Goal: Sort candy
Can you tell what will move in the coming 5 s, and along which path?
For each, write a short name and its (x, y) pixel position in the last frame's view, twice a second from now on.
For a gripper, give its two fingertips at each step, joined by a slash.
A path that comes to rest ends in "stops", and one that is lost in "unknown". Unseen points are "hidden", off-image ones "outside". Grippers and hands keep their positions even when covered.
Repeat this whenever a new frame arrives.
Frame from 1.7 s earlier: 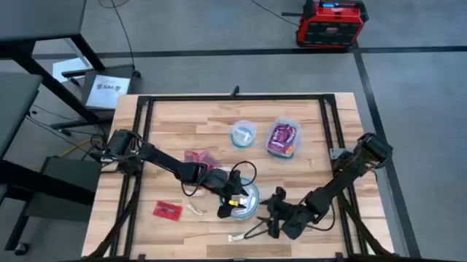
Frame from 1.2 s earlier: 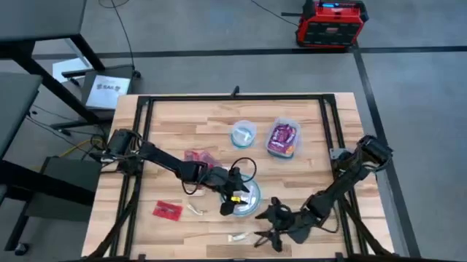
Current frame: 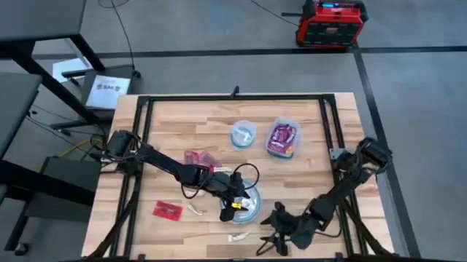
clear round lid with teal rim: (241, 203) (241, 204) (239, 205) (233, 207) (220, 207) (221, 206) (220, 205) (219, 205) (224, 202) (230, 199) (234, 197)
large clear round container: (241, 202) (241, 203) (239, 204) (233, 205) (220, 205) (221, 205) (220, 204) (219, 203) (224, 201) (230, 198) (234, 196)
left gripper: (249, 210)/(251, 199) (250, 215)/(253, 203) (251, 217)/(255, 204) (253, 213)/(256, 202) (246, 211)/(249, 205) (207, 214)/(207, 202) (203, 217)/(203, 205) (200, 220)/(199, 208) (207, 223)/(205, 211) (216, 227)/(214, 214) (229, 221)/(229, 208)
right gripper: (259, 223)/(260, 238) (252, 222)/(250, 236) (246, 223)/(244, 238) (244, 226)/(245, 242) (250, 218)/(250, 234) (246, 212)/(244, 226) (246, 209)/(243, 224) (247, 207)/(242, 222) (255, 205)/(250, 220) (265, 204)/(261, 219) (259, 212)/(257, 226)

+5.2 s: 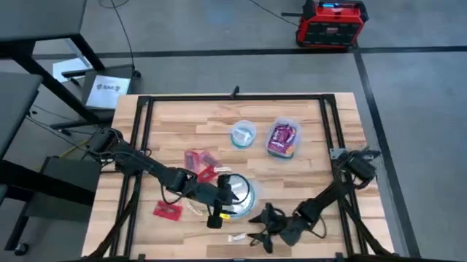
clear round lid with teal rim: (234, 197) (234, 197) (234, 197) (235, 197) (235, 198) (236, 196) (235, 195) (234, 195) (239, 197) (241, 192) (243, 188)
large clear round container: (234, 196) (234, 196) (234, 196) (235, 197) (235, 197) (236, 196) (235, 194) (234, 194) (239, 196) (241, 192) (243, 187)
left gripper: (237, 213)/(239, 200) (244, 207)/(244, 194) (245, 208)/(247, 196) (247, 206)/(248, 194) (247, 206)/(248, 193) (247, 205)/(249, 193) (243, 205)/(244, 191) (231, 204)/(232, 190) (220, 198)/(218, 188) (224, 202)/(222, 192) (228, 206)/(225, 195)
right gripper: (248, 221)/(247, 235) (244, 218)/(242, 231) (244, 214)/(238, 227) (241, 215)/(237, 229) (239, 217)/(238, 232) (237, 214)/(236, 230) (239, 213)/(237, 230) (245, 209)/(243, 225) (247, 196)/(244, 210) (251, 194)/(248, 208) (256, 192)/(252, 205)

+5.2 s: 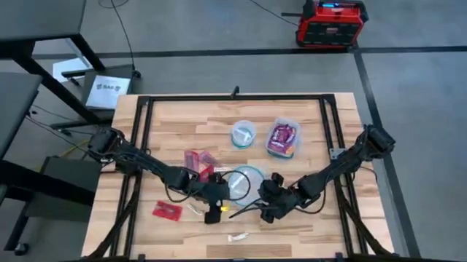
clear round lid with teal rim: (244, 186) (239, 184) (237, 181) (237, 177) (238, 177) (240, 180) (242, 181) (242, 184) (238, 186) (235, 186) (236, 182)
large clear round container: (244, 186) (239, 184) (237, 181) (237, 177) (238, 177) (240, 179) (242, 181) (242, 183) (238, 185) stops
left gripper: (229, 208)/(227, 196) (230, 214)/(229, 200) (236, 210)/(235, 196) (245, 193)/(247, 181) (247, 187)/(249, 176) (249, 192)/(250, 180) (251, 195)/(253, 184) (254, 198)/(256, 186) (250, 199)/(253, 187) (231, 193)/(231, 182) (223, 200)/(220, 187)
right gripper: (258, 191)/(254, 205) (259, 198)/(256, 213) (255, 205)/(252, 219) (245, 206)/(242, 219) (246, 200)/(242, 212) (249, 198)/(244, 210) (250, 199)/(246, 210) (247, 204)/(246, 215) (249, 211)/(252, 224) (247, 197)/(248, 208) (245, 179)/(244, 189)

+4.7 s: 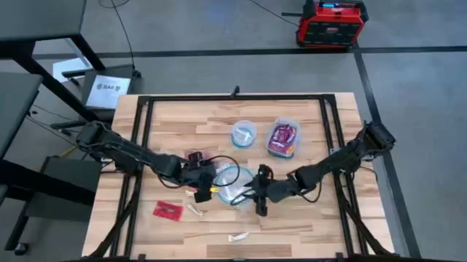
clear round lid with teal rim: (235, 186) (237, 180) (238, 177) (237, 178) (236, 180) (238, 180) stops
large clear round container: (235, 185) (237, 180) (238, 177) (237, 178) (236, 180) (238, 180) (238, 180) stops
left gripper: (220, 190)/(217, 178) (225, 206)/(222, 193) (226, 209)/(223, 196) (227, 205)/(225, 192) (234, 211)/(233, 198) (238, 204)/(237, 190) (242, 195)/(244, 182) (243, 199)/(247, 187) (247, 199)/(251, 188) (248, 199)/(251, 188) (240, 201)/(243, 189)
right gripper: (244, 186)/(242, 195) (246, 174)/(245, 185) (248, 172)/(247, 182) (248, 176)/(246, 186) (252, 185)/(251, 196) (260, 210)/(259, 221) (251, 206)/(247, 218) (248, 201)/(241, 212) (247, 201)/(244, 215) (247, 206)/(246, 222) (246, 206)/(245, 220)

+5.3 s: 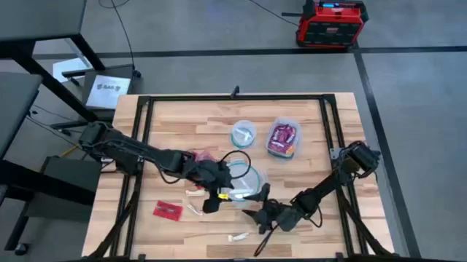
clear round lid with teal rim: (241, 182) (240, 183) (230, 171) (213, 129) (208, 132) (202, 135) (198, 137) stops
large clear round container: (241, 183) (238, 186) (230, 193) (223, 208) (223, 208) (223, 209) (223, 209) (223, 209) (224, 209) (213, 172) (198, 133)
left gripper: (232, 200)/(234, 188) (228, 199)/(230, 187) (218, 185)/(218, 171) (193, 152)/(188, 139) (189, 152)/(186, 139) (186, 152)/(183, 139) (184, 151)/(181, 139) (184, 151)/(181, 139) (184, 151)/(180, 139) (182, 144)/(177, 132) (181, 137)/(174, 125)
right gripper: (243, 197)/(242, 210) (239, 202)/(241, 206) (229, 182)/(230, 186) (220, 129)/(221, 133) (219, 129)/(220, 137) (219, 129)/(218, 141) (219, 144)/(220, 157) (223, 182)/(225, 191) (225, 190)/(227, 194) (213, 156)/(215, 160) (201, 120)/(203, 123)

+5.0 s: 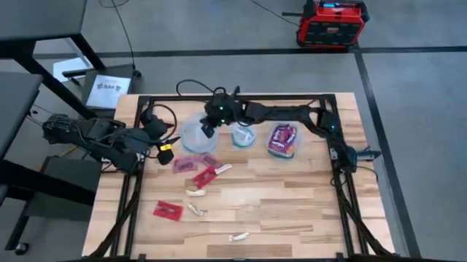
pink candy packet: (185, 164) (185, 164) (185, 164) (185, 164) (189, 159) (194, 150) (200, 141) (200, 132) (202, 137) stops
red candy packet: (205, 176) (205, 176) (205, 176) (205, 176) (205, 176) (205, 176) (205, 176) (205, 176) (205, 176) (207, 176) (215, 174)
small white wrapped candy: (223, 168) (223, 168) (223, 168) (223, 168) (223, 168) (223, 168) (223, 168) (223, 168) (223, 168) (225, 168) (234, 167)
left gripper: (181, 137)/(174, 125) (181, 137)/(175, 125) (182, 136)/(175, 125) (187, 156)/(182, 147) (194, 164)/(190, 156) (200, 159)/(197, 149) (205, 153)/(203, 143) (204, 139)/(203, 129) (206, 157)/(203, 146) (217, 182)/(214, 170) (222, 184)/(220, 175)
right gripper: (201, 120)/(203, 123) (200, 117)/(200, 122) (199, 112)/(193, 120) (214, 129)/(212, 140) (226, 150)/(225, 163) (229, 165)/(228, 178) (232, 180)/(231, 194) (233, 186)/(233, 200) stops

